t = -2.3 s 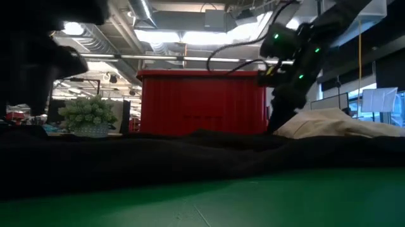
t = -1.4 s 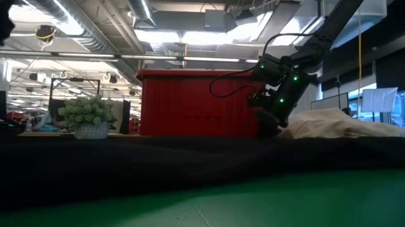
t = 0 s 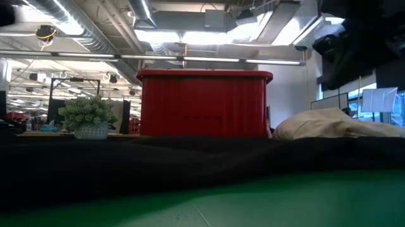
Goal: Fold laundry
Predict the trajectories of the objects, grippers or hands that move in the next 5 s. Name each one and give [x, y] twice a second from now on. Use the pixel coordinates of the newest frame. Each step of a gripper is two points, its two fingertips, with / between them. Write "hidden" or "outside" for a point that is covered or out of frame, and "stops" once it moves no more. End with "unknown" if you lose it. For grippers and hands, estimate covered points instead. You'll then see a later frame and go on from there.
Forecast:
black garment: [174, 164] [174, 164] [174, 164] [174, 164] [174, 164] [175, 163] [176, 162] [185, 155] stops
left gripper: outside [161, 83]/[156, 82] [189, 112]/[181, 116] [189, 134]/[168, 135] [197, 140]/[171, 141] [213, 134]/[197, 135] [229, 123]/[225, 125] [230, 93]/[226, 96] [229, 93]/[224, 96] [227, 93]/[222, 96] [218, 92]/[214, 94]
right gripper: [321, 88]/[332, 90] [295, 91]/[300, 95] [294, 86]/[299, 90] [291, 82]/[296, 86] [287, 78]/[292, 82] [282, 85]/[286, 89] [275, 94]/[279, 98] [258, 101]/[265, 107] [263, 109]/[270, 116] [268, 118]/[275, 126] [282, 118]/[287, 122]

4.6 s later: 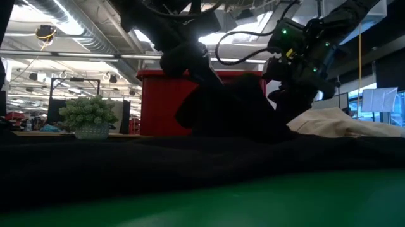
black garment: [185, 155] [185, 156] [180, 161] [178, 162] [178, 162] [178, 162] [178, 162] [178, 162] [163, 164] [139, 165] [137, 161]
left gripper: [227, 93]/[221, 96] [216, 91]/[212, 94] [222, 86]/[216, 90] [221, 86]/[216, 91] [176, 106]/[168, 108] [161, 110]/[152, 113] [128, 141]/[115, 142] [107, 153]/[91, 153] [79, 151]/[63, 151] [44, 145]/[28, 145] [100, 146]/[89, 146]
right gripper: [269, 120]/[276, 127] [285, 118]/[290, 121] [290, 127]/[304, 128] [283, 131]/[290, 132] [315, 136]/[320, 136] [298, 114]/[304, 116] [349, 130]/[355, 132] [368, 141]/[376, 141] [347, 144]/[355, 144] [308, 144]/[315, 144] [299, 142]/[306, 142]

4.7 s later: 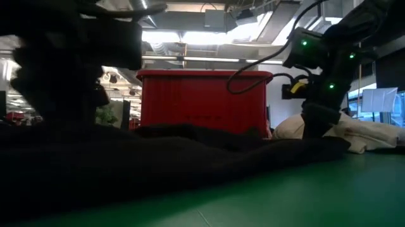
black garment: [138, 164] [137, 158] [138, 151] [139, 149] [139, 149] [123, 156] [112, 163] [114, 163] stops
left gripper: [81, 146]/[67, 146] [113, 146]/[103, 146] [124, 145]/[117, 145] [121, 144]/[114, 144] [72, 144]/[65, 144] [29, 147]/[23, 147] [28, 150]/[20, 150] [55, 134]/[45, 134] [44, 110]/[36, 111] outside outside
right gripper: [304, 143]/[311, 143] [296, 141]/[303, 142] [289, 139]/[297, 140] [273, 126]/[278, 128] [297, 135]/[303, 135] [290, 142]/[296, 143] [281, 144]/[288, 145] [278, 129]/[284, 130] [262, 90]/[266, 94] [256, 52]/[259, 59] [242, 56]/[246, 63]

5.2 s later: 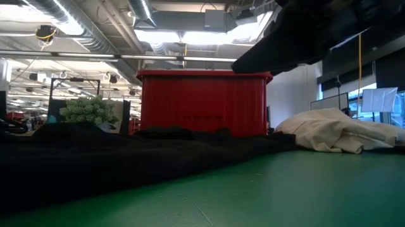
black garment: [115, 161] [115, 161] [115, 161] [115, 158] [113, 144] [112, 133] [118, 135] [123, 132] stops
left gripper: outside outside outside outside outside [115, 59]/[107, 60] [133, 69]/[127, 70] [139, 73]/[132, 74] [130, 73]/[121, 74] [94, 71]/[78, 71] [54, 76]/[28, 76]
right gripper: [231, 66]/[235, 73] [233, 67]/[237, 74] [232, 65]/[236, 72] [221, 61]/[225, 69] [170, 54]/[174, 62] [132, 49]/[135, 59] [144, 57]/[147, 66] [158, 55]/[162, 64] [161, 60]/[165, 67] [167, 56]/[171, 64] [171, 63]/[175, 70]

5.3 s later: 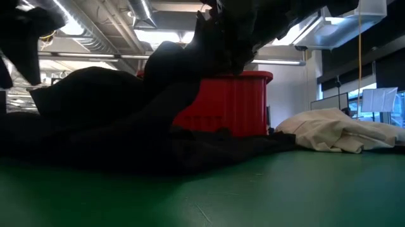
black garment: [123, 130] [123, 130] [123, 130] [121, 128] [113, 124] [118, 131] [120, 132] [120, 132] [120, 132] [121, 133] [142, 129]
left gripper: [36, 84]/[8, 88] [53, 96]/[36, 102] [68, 90]/[63, 93] [58, 78]/[52, 82] [15, 66]/[10, 69] outside outside outside [24, 106]/[0, 117] [53, 107]/[32, 113] [70, 107]/[51, 111]
right gripper: [175, 66]/[178, 74] [176, 67]/[180, 74] [177, 67]/[180, 75] [180, 77]/[184, 85] [181, 82]/[185, 90] [182, 84]/[186, 92] [182, 85]/[186, 93] [182, 86]/[186, 94] [182, 87]/[186, 95] [184, 89]/[188, 96] [185, 90]/[190, 96]

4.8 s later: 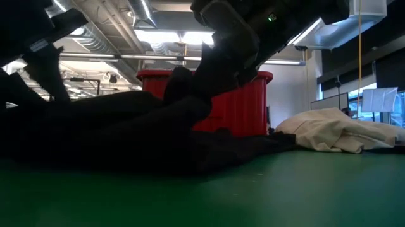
black garment: [121, 134] [172, 121] [202, 113] [202, 113] [202, 116] [200, 121] [206, 126] [212, 134] [215, 139] [216, 139] [210, 141]
left gripper: [70, 107]/[51, 111] outside outside outside outside [161, 61]/[156, 63] [172, 70]/[167, 73] [184, 102]/[179, 104] [189, 103]/[181, 105] [189, 79]/[177, 80] [197, 91]/[193, 92]
right gripper: [185, 90]/[190, 96] outside outside outside outside [276, 71]/[281, 77] [276, 90]/[281, 95] [275, 114]/[280, 119] [274, 115]/[280, 119] [276, 101]/[282, 106] [277, 105]/[283, 108]

